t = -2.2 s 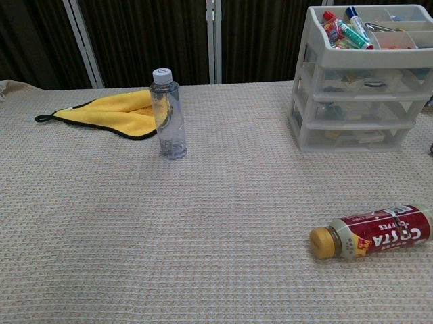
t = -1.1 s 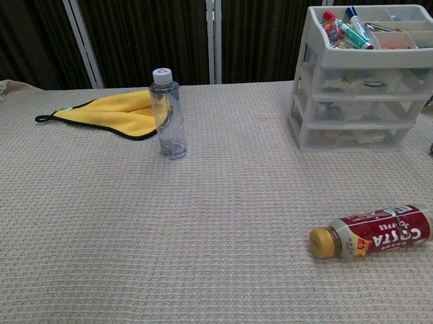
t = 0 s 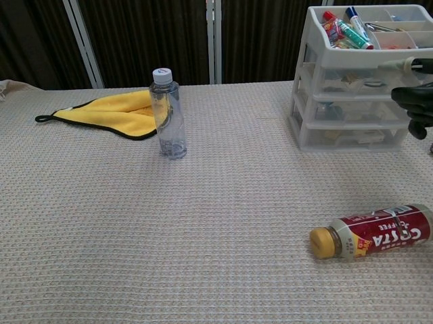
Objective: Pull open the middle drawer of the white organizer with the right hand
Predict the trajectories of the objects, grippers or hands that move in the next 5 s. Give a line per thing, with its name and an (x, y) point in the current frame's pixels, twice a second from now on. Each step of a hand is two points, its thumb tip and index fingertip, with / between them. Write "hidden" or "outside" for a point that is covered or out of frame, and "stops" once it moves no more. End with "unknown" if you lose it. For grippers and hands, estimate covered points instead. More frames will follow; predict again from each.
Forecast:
white drawer organizer: (365, 80) (365, 80) (365, 80) (365, 80) (364, 79) (363, 79) (362, 80) (363, 82) (363, 85) (363, 89) (363, 89)
clear plastic drawer: (368, 80) (368, 80) (368, 80) (368, 80) (366, 79) (365, 80) (364, 82) (364, 86) (363, 91) (361, 99) (361, 99)
white toy with black loop: (382, 78) (382, 78) (382, 78) (382, 78) (381, 78) (381, 78) (381, 81) (384, 86) (383, 93) (379, 103) (379, 103)
right robot hand: (392, 94)/(379, 66) (363, 105)/(357, 89) (363, 105)/(359, 92) (364, 100)/(360, 90) (360, 99)/(355, 87) (357, 100)/(351, 89) (354, 104)/(347, 92) (352, 111)/(343, 98) (351, 122)/(339, 104) (351, 130)/(334, 107) (365, 125)/(349, 91)

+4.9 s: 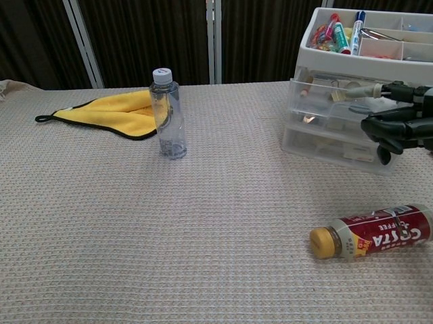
clear plastic drawer: (361, 99) (361, 99) (361, 99) (362, 102) (360, 107) (356, 113) (355, 117) (359, 116) stops
white toy with black loop: (379, 103) (379, 103) (379, 103) (381, 105) (380, 110) (377, 117) (377, 121) stops
white ball: (353, 88) (354, 87) (357, 87) (358, 90) (352, 92) (363, 94) (368, 101) (349, 102) (345, 101) (351, 105) (351, 105)
right robot hand: (362, 124)/(346, 94) (376, 126)/(361, 82) (392, 133)/(380, 90) (393, 136)/(382, 114) (394, 140)/(381, 116) (389, 152)/(374, 127) (386, 159)/(371, 127) (382, 166)/(367, 107) (387, 165)/(371, 95) (418, 128)/(403, 36) outside

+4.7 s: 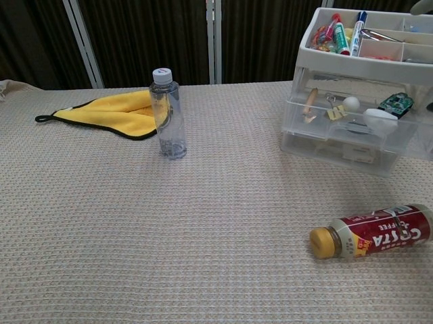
white toy with black loop: (380, 121) (380, 121) (380, 121) (380, 121) (380, 121) (379, 121) (376, 122) (368, 118) (375, 105) (410, 65) hidden
white ball: (351, 105) (351, 105) (351, 105) (351, 105) (351, 105) (351, 105) (351, 106) (349, 108) (354, 114) (376, 130) (402, 143)
right robot hand: (427, 107)/(411, 11) outside (415, 82)/(404, 43) (394, 90)/(378, 57) (394, 111)/(375, 78) (393, 124)/(369, 95) (382, 132)/(360, 109) (366, 129)/(356, 111) (369, 115)/(365, 101) (407, 75)/(403, 57) outside

